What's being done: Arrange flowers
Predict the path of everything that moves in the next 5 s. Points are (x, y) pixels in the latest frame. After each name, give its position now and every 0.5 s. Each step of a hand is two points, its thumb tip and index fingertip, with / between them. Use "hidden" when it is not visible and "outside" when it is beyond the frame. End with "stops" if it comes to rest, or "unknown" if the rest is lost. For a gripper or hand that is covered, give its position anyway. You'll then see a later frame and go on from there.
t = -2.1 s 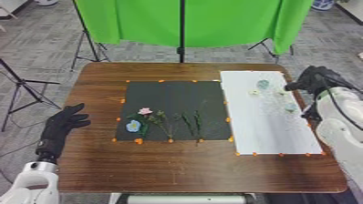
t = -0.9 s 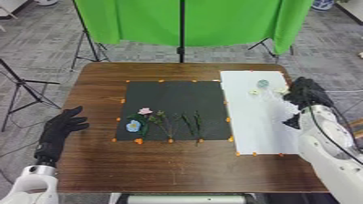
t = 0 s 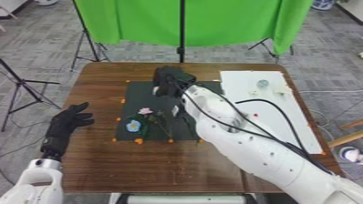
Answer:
pale blue flower: (158, 91) (157, 103) (153, 106) (152, 109) (157, 114) stops
right hand: (157, 94)/(155, 85) (157, 107)/(154, 99) (154, 109)/(150, 101) (153, 112)/(149, 104) (158, 114)/(154, 106) (178, 111)/(177, 104) (209, 105)/(211, 99) (240, 98)/(245, 94) (243, 89)/(250, 85) (240, 81)/(249, 75) (236, 72)/(247, 65)

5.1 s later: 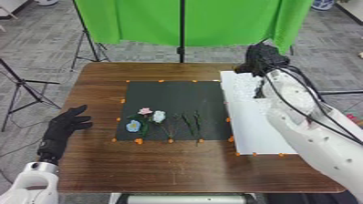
small cream daisy: (255, 92) hidden hidden hidden (185, 85) (174, 101) (171, 112) (172, 114) (172, 117) stops
right hand: (235, 70)/(247, 63) (242, 82)/(250, 75) (249, 93)/(253, 87) (238, 97)/(239, 90) (201, 90)/(201, 83) (174, 102)/(174, 95) (172, 112)/(171, 104) (171, 109)/(173, 104) (182, 89)/(185, 82) (193, 68)/(197, 61) (263, 78)/(275, 70)

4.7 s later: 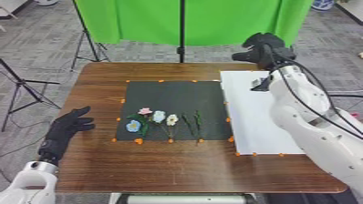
large white flower: hidden (281, 91) (281, 91) (279, 89) (244, 77) (202, 79) (188, 101) (188, 105) (192, 110) stops
right hand: (233, 57)/(243, 45) (284, 91)/(296, 86) (283, 94)/(290, 86) (281, 92)/(284, 85) (246, 79)/(247, 72) (205, 79)/(204, 72) (190, 102)/(190, 94) (191, 106)/(191, 98) (193, 105)/(192, 96) (208, 73)/(210, 60) (243, 78)/(253, 69)

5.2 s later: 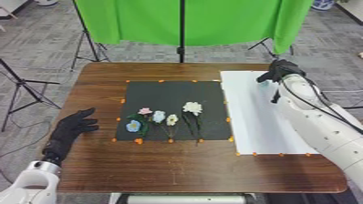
round teal flower: (263, 84) hidden (257, 79) (233, 93) (218, 105) (209, 114) (208, 118) (206, 121) stops
left hand: (98, 127)/(97, 121) (99, 126)/(98, 120) (98, 127)/(98, 121) (99, 127)/(98, 121) (99, 127)/(99, 121) (101, 127)/(100, 121) (101, 127)/(101, 121) (101, 126)/(101, 120) (92, 117)/(90, 107) (94, 107)/(90, 94) (97, 105)/(93, 92)
right hand: (258, 80)/(269, 73) (257, 91)/(260, 86) (255, 82)/(258, 75) (232, 97)/(234, 88) (217, 108)/(218, 99) (208, 117)/(211, 107) (206, 118)/(210, 109) (205, 119)/(210, 108) (244, 87)/(236, 65) (268, 76)/(266, 60) (270, 88)/(277, 80)

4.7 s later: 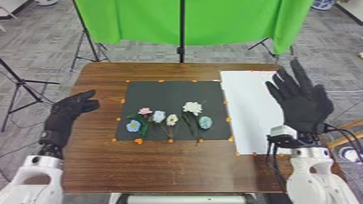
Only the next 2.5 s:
right hand: (267, 83)/(275, 75) (272, 91)/(279, 84) (275, 97)/(281, 90) (268, 92)/(273, 85) (262, 88)/(266, 81) (258, 85)/(261, 78)

